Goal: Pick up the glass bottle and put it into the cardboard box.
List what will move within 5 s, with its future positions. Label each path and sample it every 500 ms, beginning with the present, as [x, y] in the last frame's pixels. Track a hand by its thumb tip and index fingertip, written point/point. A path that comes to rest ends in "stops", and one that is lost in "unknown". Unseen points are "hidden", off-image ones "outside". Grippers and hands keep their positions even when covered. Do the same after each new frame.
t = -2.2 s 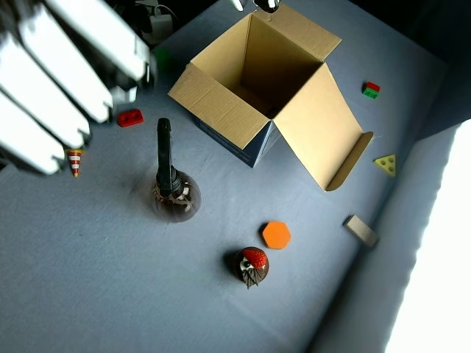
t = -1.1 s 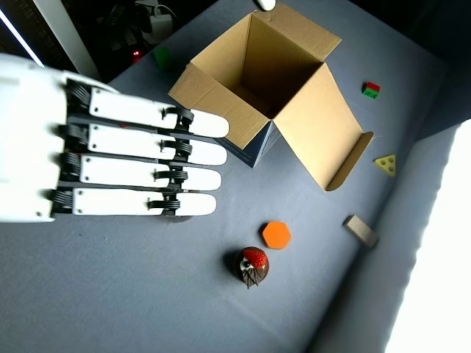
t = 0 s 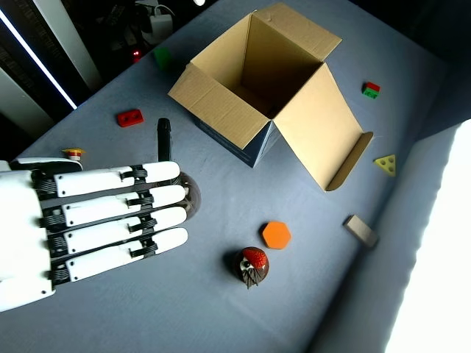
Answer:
glass spray bottle with black nozzle: [173, 182] [173, 182] [173, 182] [172, 181] [172, 181] [171, 180] [171, 180] [167, 183] [157, 174] [144, 156] [185, 110]
left white robot hand: [81, 166]/[180, 170] [86, 177]/[185, 176] [96, 196]/[193, 190] [113, 184]/[206, 175] [130, 172]/[218, 161] [142, 167]/[227, 153] [143, 168]/[227, 155] [144, 170]/[201, 164] [134, 155]/[177, 152] [116, 129]/[166, 124] [158, 48]/[208, 26]
right white robot hand: [144, 0]/[200, 4] [131, 6]/[194, 22] [113, 15]/[179, 39] [110, 17]/[176, 42] [107, 19]/[173, 45] [111, 22]/[175, 48] [115, 29]/[179, 53] [118, 34]/[181, 57] [120, 36]/[182, 59] [120, 37]/[182, 60] outside

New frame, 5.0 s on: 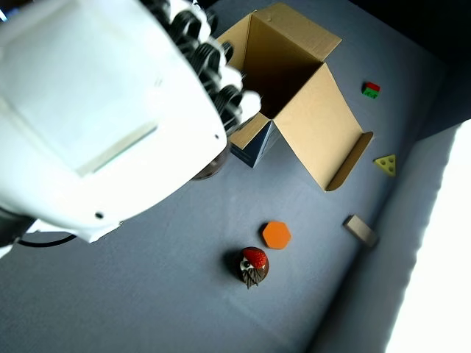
glass spray bottle with black nozzle: [185, 110] [223, 72] [258, 41] [266, 40] [261, 50] [256, 60] [249, 64] [242, 64] [238, 65] stops
left white robot hand: [158, 48]/[208, 26] [210, 11]/[258, 0] [244, 0]/[285, 0] [253, 2]/[293, 0] [250, 8]/[290, 2] [244, 11]/[296, 4] [234, 10]/[308, 10] [222, 20]/[307, 36] [199, 36]/[281, 63] [159, 63]/[219, 93] [118, 89]/[157, 122]
right white robot hand: outside outside outside outside outside [119, 37]/[181, 60] [117, 38]/[179, 58] [115, 36]/[177, 55] [116, 31]/[175, 45] [120, 19]/[176, 24] [125, 7]/[177, 4]

